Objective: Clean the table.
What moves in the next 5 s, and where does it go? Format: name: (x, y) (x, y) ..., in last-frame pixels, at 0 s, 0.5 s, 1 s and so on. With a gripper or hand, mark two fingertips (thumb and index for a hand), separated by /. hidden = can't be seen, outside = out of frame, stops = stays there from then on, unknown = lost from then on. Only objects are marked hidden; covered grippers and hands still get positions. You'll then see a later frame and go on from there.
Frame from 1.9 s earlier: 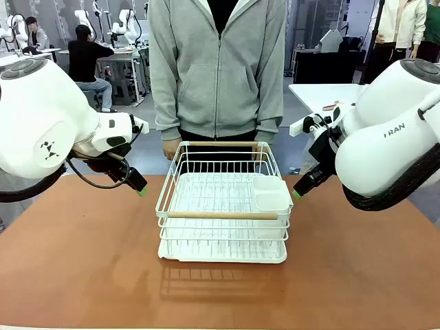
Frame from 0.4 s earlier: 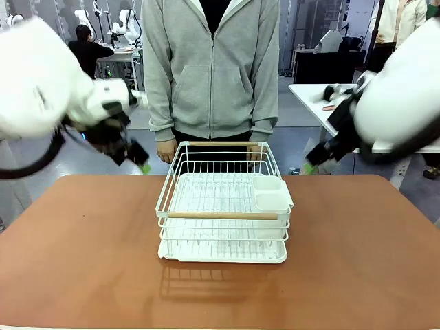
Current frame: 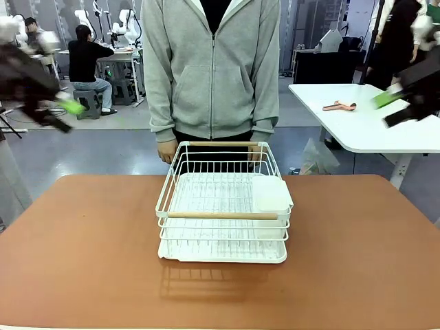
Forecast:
peach lint roller: (341, 106) (341, 106) (341, 106) (341, 106) (341, 106) (341, 106) (345, 104) (302, 102) (226, 98) (171, 105) (130, 124)
hand on the left: (174, 159)/(170, 164) (175, 159)/(170, 164) (174, 159)/(170, 164) (173, 162)/(169, 167) (188, 165)/(184, 170) (233, 154)/(228, 160) (256, 143)/(251, 150) (255, 114)/(256, 116) (224, 97)/(227, 101) (167, 105)/(163, 113) (129, 120)/(120, 124)
hand on the right: (249, 162)/(252, 168) (249, 160)/(252, 166) (246, 156)/(249, 162) (244, 149)/(247, 156) (258, 134)/(263, 137) (304, 111)/(312, 111) (330, 101)/(335, 102) (299, 98)/(304, 100) (237, 89)/(237, 96) (210, 113)/(213, 120) (261, 153)/(265, 158)
robot's left gripper: (87, 118)/(78, 133) outside outside stops
robot's right gripper: (382, 125)/(372, 108) outside outside stops

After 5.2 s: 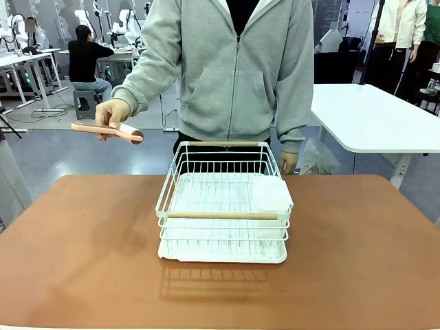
peach lint roller: (113, 131) (107, 131) (102, 131) (94, 126) (85, 124) (83, 126) (83, 127) (85, 128) stops
hand on the left: (113, 126)/(102, 129) (108, 126)/(96, 128) (104, 126)/(91, 127) (97, 122)/(83, 124) (89, 121)/(76, 122) (87, 122)/(74, 123) (87, 125)/(75, 125) (89, 125)/(76, 125) (97, 128)/(86, 129) (126, 145)/(118, 148) (156, 162)/(151, 166)
hand on the right: (282, 169)/(286, 174) (279, 170)/(283, 175) (272, 172)/(276, 177) (272, 172)/(276, 177) (272, 172)/(275, 177) (270, 171)/(274, 176) (268, 170)/(271, 176) (267, 170)/(270, 175) (266, 170)/(269, 175) (262, 169)/(265, 175) (258, 169)/(261, 174)
robot's left gripper: outside outside outside (20, 92)/(3, 127) (47, 93)/(29, 127) (65, 101)/(47, 134) (69, 107)/(56, 133) (70, 117)/(65, 126) stops

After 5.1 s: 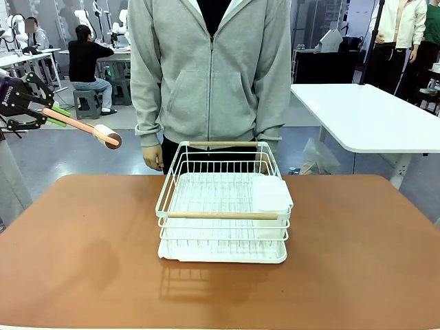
peach lint roller: (88, 128) (88, 128) (88, 128) (88, 128) (88, 128) (89, 133) (96, 157) (106, 170) (116, 182) (145, 201) (158, 206)
white dish rack: (223, 205) (224, 202) (224, 199) (230, 187) (257, 144) (270, 129) (263, 116) (263, 113) stops
hand on the left: (162, 166)/(157, 170) (171, 162)/(162, 168) (180, 158)/(166, 167) (191, 149)/(173, 161) (206, 122)/(192, 139) (210, 112)/(208, 131) (212, 103)/(208, 122) (213, 100)/(208, 119) stops
hand on the right: (257, 168)/(261, 174) (259, 166)/(266, 172) (261, 164)/(271, 170) (265, 156)/(279, 162) (278, 129)/(291, 137) (280, 113)/(290, 123) (262, 100)/(272, 113) (263, 98)/(273, 110) (264, 95)/(275, 107) stops
robot's left gripper: (70, 117)/(66, 124) (70, 117)/(66, 124) (70, 117)/(66, 124) (70, 117)/(66, 124) (70, 117)/(66, 124) (70, 117)/(66, 125) (85, 146)/(79, 151) (91, 163)/(86, 167) (94, 164)/(90, 168) (136, 187)/(131, 190) (148, 191)/(143, 195)

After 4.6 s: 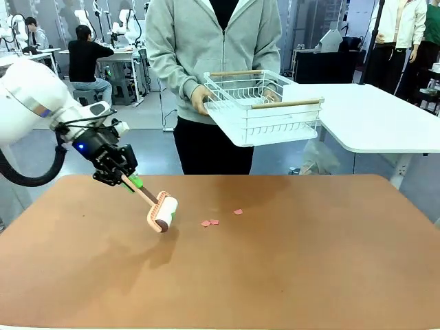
peach lint roller: (153, 205) (159, 206) (166, 217) (171, 217) (206, 221) (248, 227) (232, 214) (177, 189) (122, 164) (123, 162) (132, 164)
red paper scrap: (206, 223) (206, 223) (206, 223) (206, 223) (229, 222) (258, 221) (239, 207) (187, 183) (135, 159) (137, 158) (144, 159)
robot's left gripper: (142, 188)/(137, 192) (148, 191)/(143, 194) (154, 202)/(149, 206) (160, 202)/(155, 206) (182, 206)/(177, 210) (238, 216)/(232, 221) (255, 217)/(249, 221) (201, 146)/(196, 151) (106, 148)/(102, 153) (104, 149)/(99, 154) (116, 147)/(112, 151)

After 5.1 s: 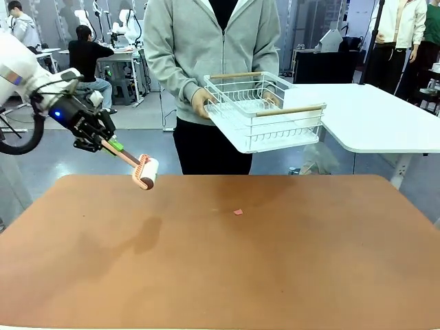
peach lint roller: (136, 166) (140, 174) (148, 189) (170, 205) (211, 210) (252, 210) (251, 200) (191, 153) (102, 131) (87, 139) (91, 145)
white dish rack: (263, 113) (264, 112) (265, 112) (265, 112) (266, 113) (266, 114) (264, 114) (258, 115) (249, 117) (242, 119) (234, 118)
red paper scrap: (147, 161) (151, 170) (154, 182) hidden (210, 204) hidden (262, 189) (206, 147) (124, 128) (107, 138) (109, 145)
red paper scrap: hidden hidden hidden (186, 200) (223, 202) (259, 200) (262, 188) (210, 148) (124, 127) (106, 136) (107, 142)
red paper scrap: (238, 212) (238, 212) (238, 212) (238, 212) (238, 212) hidden (260, 206) (199, 162) (108, 143) (91, 152) (94, 158)
hand on the left: (214, 100)/(209, 118) (215, 100)/(210, 118) (216, 100)/(210, 118) (216, 100)/(211, 118) (217, 100)/(212, 118) (217, 100)/(212, 118) (215, 101)/(210, 119) (209, 102)/(203, 120) (201, 105)/(196, 121) (192, 106)/(188, 122) (184, 106)/(181, 122)
hand on the right: (264, 96)/(276, 109) (265, 96)/(277, 109) (265, 96)/(277, 109) (266, 96)/(277, 109) (266, 97)/(278, 109) (266, 97)/(278, 109) (265, 98)/(276, 110) (261, 98)/(271, 111) (254, 100)/(265, 112) (249, 101)/(259, 113) (243, 101)/(252, 113)
robot's left gripper: (121, 150)/(116, 155) (127, 159)/(123, 164) (133, 177)/(129, 181) (154, 191)/(150, 195) (200, 201)/(195, 205) (241, 202)/(237, 207) (248, 197)/(243, 201) (194, 142)/(189, 147) (70, 109)/(65, 112) (79, 121)/(73, 123) (82, 129)/(75, 130)

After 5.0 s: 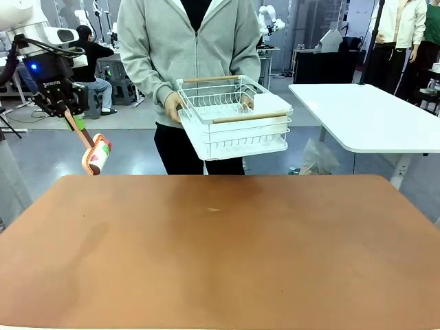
peach lint roller: (91, 145) (91, 145) (91, 145) (91, 145) (91, 145) (92, 145) (96, 142) (100, 140) (105, 149) (91, 146) (90, 167)
white dish rack: (234, 118) (236, 124) (234, 155) (214, 185) (214, 196) (214, 206) stops
red paper scrap: (94, 158) (94, 158) (94, 158) (94, 158) (94, 158) (95, 158) (102, 154) (108, 151) hidden hidden hidden
hand on the left: (184, 106)/(181, 122) (187, 108)/(184, 126) (195, 128)/(183, 142) (175, 147)/(161, 157) (164, 153)/(159, 164) (161, 158)/(161, 169) (186, 157)/(184, 165) (212, 155)/(207, 162) (166, 154)/(162, 160) (192, 162)/(188, 168) (175, 161)/(171, 166)
hand on the right: (243, 101)/(252, 113) (248, 105)/(258, 117) (261, 131)/(272, 138) (256, 148)/(264, 158) (269, 157)/(270, 168) (278, 163)/(273, 175) (267, 163)/(264, 174) (256, 164)/(254, 173) (271, 161)/(271, 168) (243, 162)/(245, 169) (245, 161)/(248, 169)
robot's left gripper: (82, 129)/(75, 130) (82, 129)/(75, 130) (82, 129)/(75, 130) (82, 129)/(75, 130) (82, 129)/(75, 130) (82, 129)/(75, 130) (82, 129)/(75, 130) (95, 126)/(87, 129) (100, 134)/(96, 139) (86, 135)/(86, 141) (87, 156)/(86, 162)

